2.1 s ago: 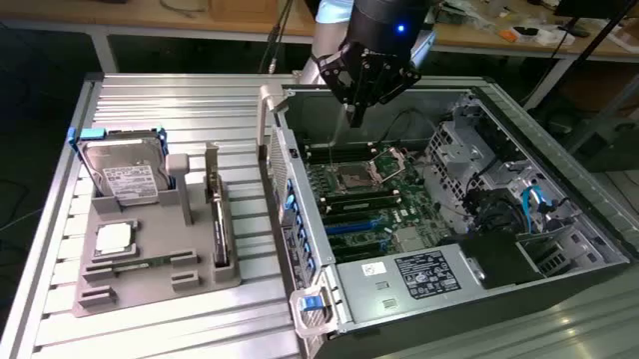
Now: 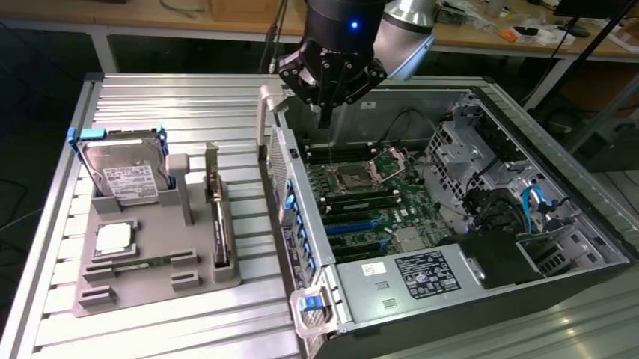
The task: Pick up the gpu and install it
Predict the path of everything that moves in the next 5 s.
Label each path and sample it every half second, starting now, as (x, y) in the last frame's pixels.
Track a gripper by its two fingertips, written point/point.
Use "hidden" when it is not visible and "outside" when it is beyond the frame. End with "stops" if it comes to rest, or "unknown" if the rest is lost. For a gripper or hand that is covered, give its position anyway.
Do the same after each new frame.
gripper: (323, 123)/(323, 123) (314, 123)/(313, 123) (299, 124)/(299, 124) (288, 125)/(287, 125) (274, 125)/(273, 125) (261, 126)/(260, 126) (247, 127)/(246, 127) (234, 127)/(234, 127) (222, 128)/(221, 128) (208, 128)/(207, 128) (199, 129)/(199, 129)

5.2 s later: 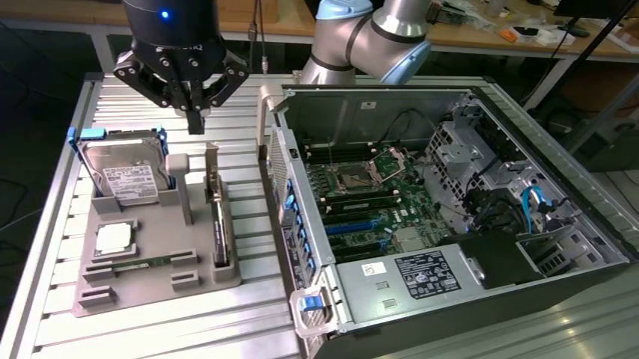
gripper: (199, 129)/(199, 129) (199, 129)/(199, 129) (205, 129)/(193, 129) (213, 129)/(185, 131) (215, 130)/(181, 133) (215, 137)/(182, 141) (216, 145)/(183, 149) (217, 156)/(185, 160) (218, 167)/(186, 171) (219, 176)/(187, 181) (221, 184)/(189, 189)

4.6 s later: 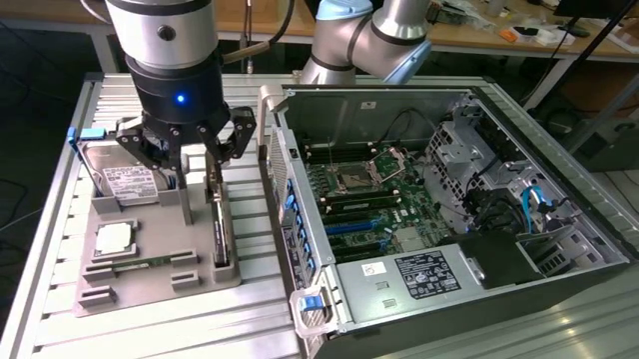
gripper: (219, 178)/(187, 183) (222, 185)/(190, 190) (229, 190)/(198, 195) (238, 195)/(208, 200) (243, 199)/(214, 204) (242, 202)/(213, 207) (236, 206)/(207, 212) stops

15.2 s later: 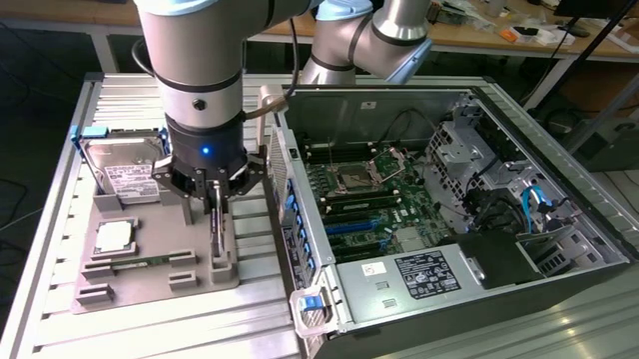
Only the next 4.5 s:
graphics card: (215, 203) (214, 198) (214, 193) (213, 188) (213, 183) (213, 178) (213, 173) (213, 166) (214, 159) (213, 150)
gripper: (227, 207)/(214, 208) (226, 202)/(213, 203) (226, 198)/(213, 199) (225, 188)/(211, 188) (224, 180)/(210, 181) (224, 179)/(210, 181) (224, 172)/(209, 173) (223, 164)/(208, 165) (223, 157)/(208, 158) (223, 148)/(207, 149)

